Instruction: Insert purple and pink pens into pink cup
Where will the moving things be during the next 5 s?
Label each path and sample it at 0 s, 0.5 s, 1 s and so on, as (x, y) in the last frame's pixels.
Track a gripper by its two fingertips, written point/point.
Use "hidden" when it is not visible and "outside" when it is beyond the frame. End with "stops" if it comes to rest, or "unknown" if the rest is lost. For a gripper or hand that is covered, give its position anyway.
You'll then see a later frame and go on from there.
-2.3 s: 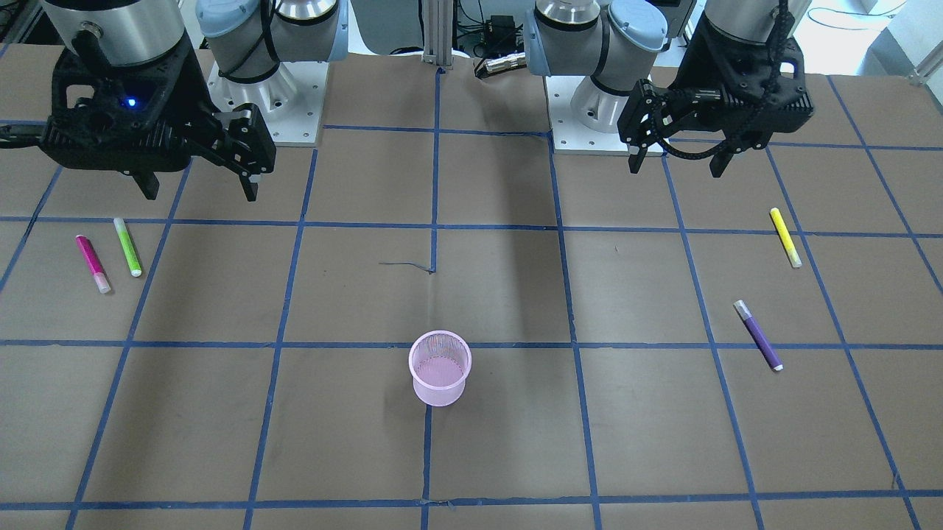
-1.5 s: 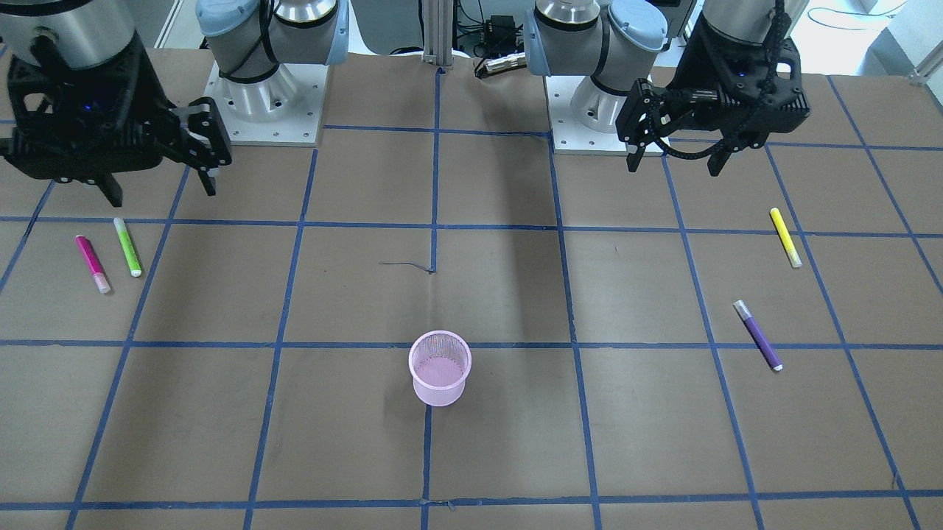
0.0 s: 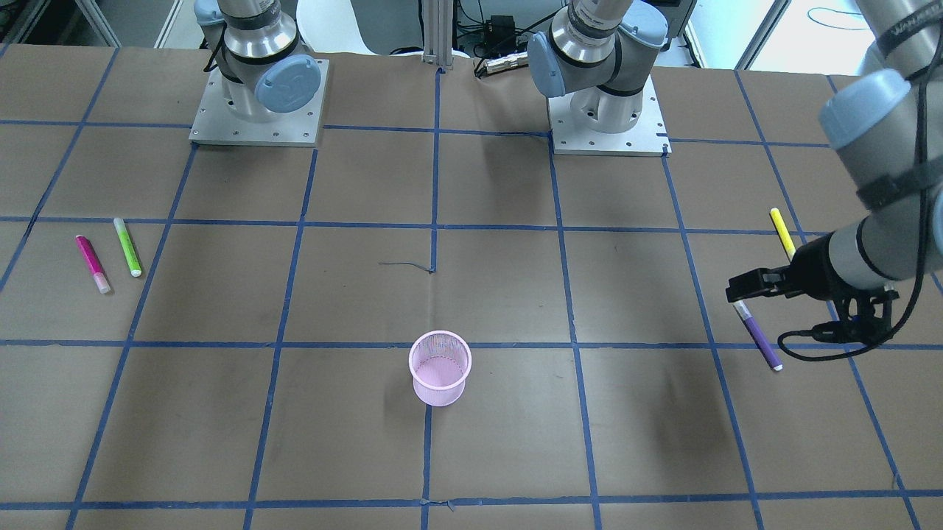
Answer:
pink pen: (93, 264) (93, 264) (93, 264) (93, 264) (93, 264) (92, 264) (92, 264) (91, 265) (83, 269) (74, 274) (116, 285)
robot's left gripper: (780, 292)/(729, 296) (792, 328)/(745, 331) (803, 354)/(756, 358) (792, 357)/(749, 360) (779, 357)/(751, 359) (776, 357)/(753, 359) (767, 358)/(759, 358) (768, 358)/(760, 359) (772, 357)/(764, 357) (774, 356)/(766, 356) (764, 348)/(756, 348)
robot's right gripper: outside (40, 196)/outside (66, 222)/(23, 248) (82, 237)/(43, 259) (88, 236)/(52, 257) (95, 238)/(65, 257) (93, 243)/(71, 256) (88, 246)/(76, 254) (61, 242)/(47, 250) (23, 245)/(4, 255) (84, 254)/(66, 267)

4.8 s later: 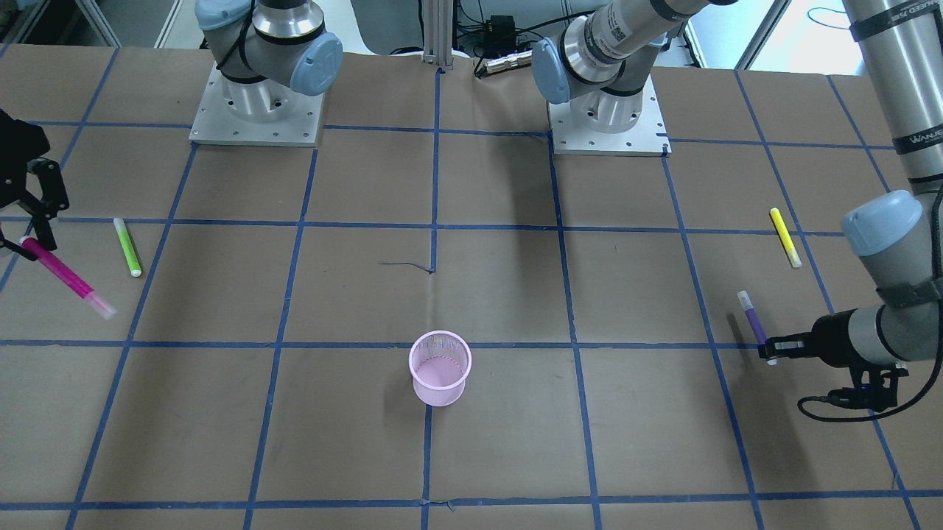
pink pen: (68, 277) (199, 299) (330, 321) (388, 322) (423, 325) (432, 370) (436, 368) (438, 359) stops
purple pen: (756, 327) (755, 312) (753, 297) (751, 289) (748, 284) (744, 287) (733, 295) (690, 312) (601, 338) (537, 353) (502, 357)
robot's left gripper: (766, 351)/(758, 352) (764, 338)/(756, 338) (766, 323)/(757, 323) (760, 311)/(752, 311) (758, 309)/(750, 309) (754, 311)/(746, 311) (755, 313)/(746, 312) (714, 340)/(702, 339) (623, 364)/(610, 364) (532, 373)/(519, 374) (490, 376)/(477, 378)
robot's right gripper: (51, 251)/(32, 262) (167, 262)/(151, 276) (314, 286)/(301, 299) (387, 280)/(377, 292) (412, 288)/(404, 300) (416, 295)/(401, 317) (386, 287)/(344, 332) (266, 212)/(182, 240) (272, 190)/(190, 201) (275, 166)/(194, 172) (278, 166)/(200, 165)

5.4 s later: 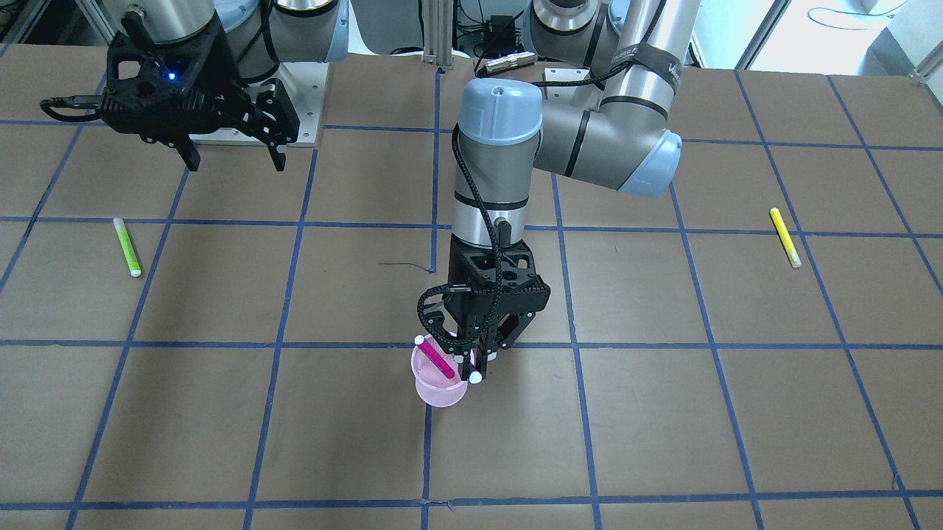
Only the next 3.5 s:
purple pen: (476, 359) (471, 361) (467, 362) (460, 366) (453, 372) (446, 377) stops
robot's left gripper: (475, 375)/(463, 376) (467, 381)/(455, 382) (467, 377)/(455, 378) (478, 378)/(446, 380) (514, 375)/(448, 380) (592, 350)/(525, 354) (666, 253)/(596, 251) (675, 211)/(603, 206)

